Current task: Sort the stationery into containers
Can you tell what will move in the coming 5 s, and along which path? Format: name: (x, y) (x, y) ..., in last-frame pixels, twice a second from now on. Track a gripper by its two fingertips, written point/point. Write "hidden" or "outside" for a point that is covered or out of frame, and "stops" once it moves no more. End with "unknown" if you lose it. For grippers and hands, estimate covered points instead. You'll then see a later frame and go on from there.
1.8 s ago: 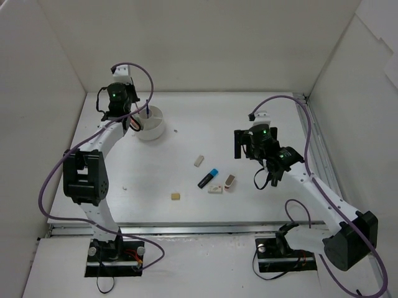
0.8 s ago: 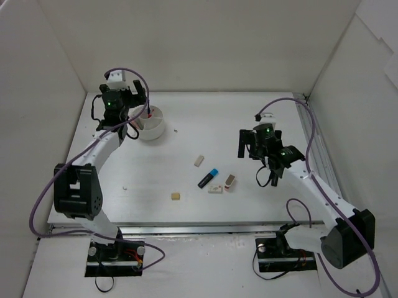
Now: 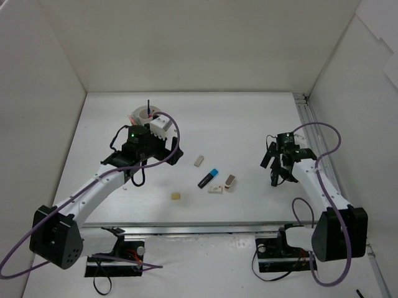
yellow-capped highlighter: (275, 176) (275, 176) (254, 158) (218, 157) (204, 154) (190, 146) (159, 116) (154, 112) (154, 114) (156, 118) (157, 122)
robot's left gripper: (164, 143)/(183, 152) (162, 139)/(181, 149) (161, 137)/(181, 146) (185, 144)/(200, 146) (189, 147)/(201, 146) (191, 144)/(193, 143) (158, 105)/(161, 106) (155, 106)/(157, 107) (154, 105)/(158, 107) (144, 106)/(160, 114) (134, 118)/(156, 128)
robot's right gripper: (266, 167)/(287, 177) (265, 178)/(279, 183) (254, 167)/(259, 167) (218, 166)/(222, 164) (199, 164)/(203, 162) (190, 163)/(203, 154) (217, 143)/(240, 139) (246, 138)/(270, 138) (263, 140)/(287, 143) (273, 145)/(296, 151) (277, 170)/(299, 176)

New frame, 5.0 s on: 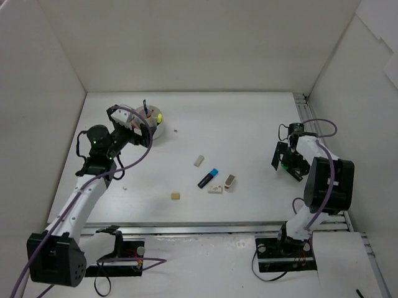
green-capped highlighter: (292, 173) (290, 171) (287, 170) (253, 154) (208, 150) (201, 146) (182, 128) (160, 113) hidden hidden hidden
robot's left gripper: (134, 117)/(156, 127) (136, 127)/(156, 137) (133, 125)/(155, 136) (154, 127)/(171, 137) (191, 134)/(204, 145) (202, 136)/(207, 144) (184, 127)/(186, 129) (157, 104)/(160, 105) (156, 110)/(158, 111) (152, 110)/(161, 116) (143, 109)/(163, 118)
robot's right gripper: (277, 170)/(299, 176) (280, 171)/(302, 175) (284, 173)/(287, 173) (249, 156)/(252, 155) (207, 158)/(208, 157) (200, 156)/(201, 154) (203, 156)/(218, 147) (218, 151)/(236, 143) (227, 149)/(246, 144) (226, 150)/(245, 145) (209, 163)/(230, 164)

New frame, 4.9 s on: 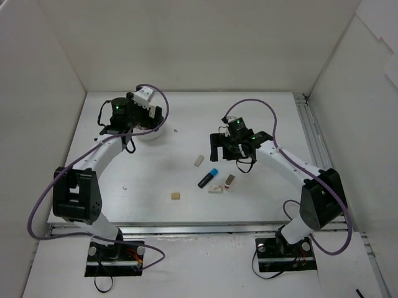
blue-capped highlighter: (208, 178) (207, 178) (205, 180) (200, 172) (196, 168) (193, 164) (185, 154) (165, 131) (149, 116) (143, 115) (144, 112)
robot's left gripper: (145, 109)/(164, 118) (139, 135)/(160, 144) (135, 137)/(157, 144) (167, 152)/(181, 163) (187, 156)/(198, 166) (193, 156)/(198, 161) (196, 155)/(198, 157) (160, 116)/(162, 118) (159, 129)/(161, 131) (147, 113)/(150, 115) (148, 108)/(150, 110)
robot's right gripper: (211, 159)/(232, 157) (203, 171)/(220, 174) (206, 169)/(211, 170) (198, 161)/(203, 162) (196, 154)/(201, 155) (194, 150)/(199, 152) (194, 148)/(199, 149) (210, 132)/(229, 137) (220, 134)/(239, 138) (221, 134)/(240, 139) (223, 133)/(242, 138)

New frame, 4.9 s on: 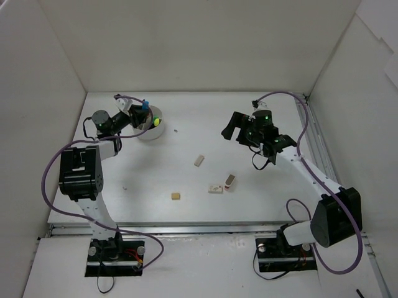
blue-capped highlighter: (144, 112) (144, 112) (144, 113) (142, 116) (144, 114) (144, 111) (144, 109) (148, 112) (149, 115) (149, 118) (149, 121)
robot's left gripper: (148, 108)/(150, 110) (148, 108)/(150, 109) (148, 108)/(150, 110) (147, 112)/(149, 113) (149, 111)/(150, 112) (149, 107)/(150, 109) (149, 103)/(151, 105) (153, 106)/(155, 108) (153, 109)/(155, 111) (151, 111)/(154, 113) (146, 110)/(160, 122)

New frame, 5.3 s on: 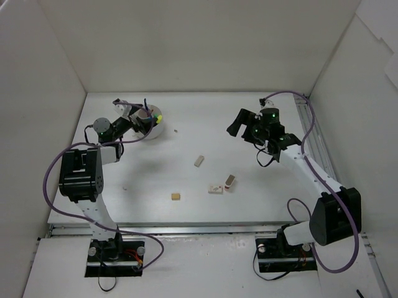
grey-white eraser: (199, 161) (199, 161) (199, 161) (199, 161) (199, 161) (199, 161) hidden (192, 165) (191, 158) (181, 142) (169, 115)
robot's left gripper: (144, 105)/(158, 118) (144, 82)/(169, 85) (144, 114)/(166, 115) (141, 130)/(163, 133) (136, 130)/(159, 130) (129, 135)/(153, 133) (155, 143)/(174, 146) (180, 154)/(192, 160) (193, 158)/(194, 159) (186, 142)/(187, 143) (165, 102)/(167, 102)
robot's right gripper: (228, 129)/(247, 136) (234, 140)/(256, 146) (225, 168)/(248, 169) (199, 164)/(220, 164) (193, 161)/(211, 163) (199, 160)/(203, 161) (191, 167)/(194, 165) (189, 164)/(191, 160) (191, 163)/(193, 160) (189, 156)/(204, 142) (205, 143)/(226, 134)

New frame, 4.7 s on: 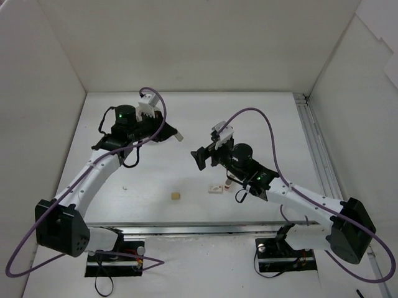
red pen: hidden (149, 115) hidden hidden hidden hidden hidden (141, 117) stops
yellow-capped highlighter: hidden (157, 121) (157, 121) (157, 121) (155, 122) (145, 127) hidden (140, 127) stops
green-capped highlighter: hidden (154, 122) (154, 122) (154, 122) (152, 123) (145, 123) hidden (142, 124) stops
blue-capped highlighter: hidden (149, 124) (149, 124) (149, 124) (149, 124) hidden hidden (135, 122) stops
grey-white eraser: (178, 135) (163, 103) hidden hidden hidden hidden hidden hidden hidden hidden hidden
robot's left gripper: (175, 130)/(177, 131) (161, 92)/(163, 93) (156, 103)/(157, 103) (157, 103)/(158, 103) (156, 109)/(160, 109) (155, 111)/(163, 113) (148, 123)/(170, 127) (161, 184)/(182, 188) (177, 190)/(188, 191) (173, 193)/(187, 195) (174, 196)/(179, 197)
robot's right gripper: (192, 151)/(211, 137) (210, 147)/(231, 139) (217, 150)/(238, 144) (217, 150)/(238, 145) (217, 150)/(238, 146) (215, 150)/(235, 144) (197, 168)/(216, 158) (214, 172)/(235, 168) (221, 172)/(244, 170) stops

